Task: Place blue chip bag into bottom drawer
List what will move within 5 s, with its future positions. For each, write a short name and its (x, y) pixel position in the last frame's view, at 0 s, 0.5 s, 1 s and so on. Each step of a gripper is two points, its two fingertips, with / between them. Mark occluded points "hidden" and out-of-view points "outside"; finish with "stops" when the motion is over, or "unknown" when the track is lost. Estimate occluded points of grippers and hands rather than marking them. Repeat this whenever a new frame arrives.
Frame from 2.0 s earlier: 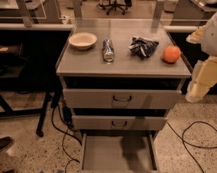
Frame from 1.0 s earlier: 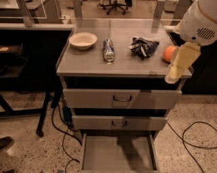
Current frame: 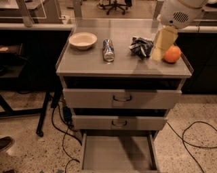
robot gripper: (154, 62)/(158, 19) (142, 57)/(148, 18) (133, 51)/(140, 18) (134, 51)/(141, 19) (134, 51)/(142, 23) (134, 52)/(142, 27) (134, 52)/(142, 29) (133, 55)/(142, 33) (133, 57)/(141, 36) (133, 56)/(140, 39) (133, 55)/(139, 42)

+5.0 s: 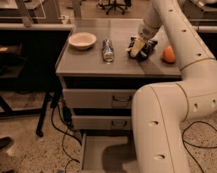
blue chip bag: (142, 48) (142, 47) (142, 46) (141, 45) (139, 41) (140, 38) (140, 38) (147, 37) (152, 41) (153, 40) (156, 40)
robot gripper: (133, 55)/(139, 42) (133, 53)/(137, 45) (134, 50)/(137, 47) (135, 46)/(138, 45) (137, 39)/(140, 39) (140, 35)/(143, 35) (140, 33)/(143, 34) (147, 32)/(151, 33) (153, 34)/(156, 35) (153, 33)/(157, 35) (157, 32)/(160, 34)

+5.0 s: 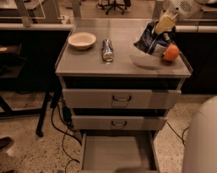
blue chip bag: (156, 40) (160, 50) (161, 61) (163, 78) (165, 95) (165, 98) (165, 106) (161, 119) (159, 124) (158, 128) (155, 138)
robot gripper: (157, 32)/(160, 34) (161, 43)/(165, 45) (163, 54)/(166, 56) (165, 70)/(169, 72) (167, 87)/(171, 88) (166, 90)/(170, 92) (166, 99)/(170, 100) (162, 111)/(165, 113) (160, 116)/(163, 118) (159, 119)/(162, 121) (157, 130)/(160, 132)

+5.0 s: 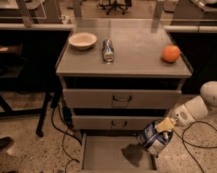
blue chip bag: (155, 138) (153, 141) (152, 144) (151, 144) (150, 145) (148, 148) (144, 156) (142, 159) (137, 157) (132, 156) (131, 157)
robot gripper: (157, 130)/(160, 132) (156, 132)/(159, 135) (156, 135)/(158, 138) (155, 136)/(157, 139) (154, 137)/(156, 141) (153, 141)/(155, 144) (149, 148)/(150, 152) (146, 152)/(148, 155) (142, 150)/(144, 154) (137, 149)/(139, 154) (136, 150)/(138, 154)

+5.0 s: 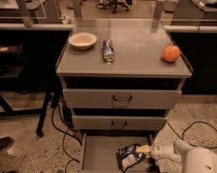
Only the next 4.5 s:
blue chip bag: (131, 157) (129, 154) (127, 153) (124, 155) (122, 156) stops
robot gripper: (136, 150)/(138, 154) (134, 147)/(135, 152) (131, 147)/(133, 152) (129, 149)/(130, 153) (127, 150)/(128, 155) stops

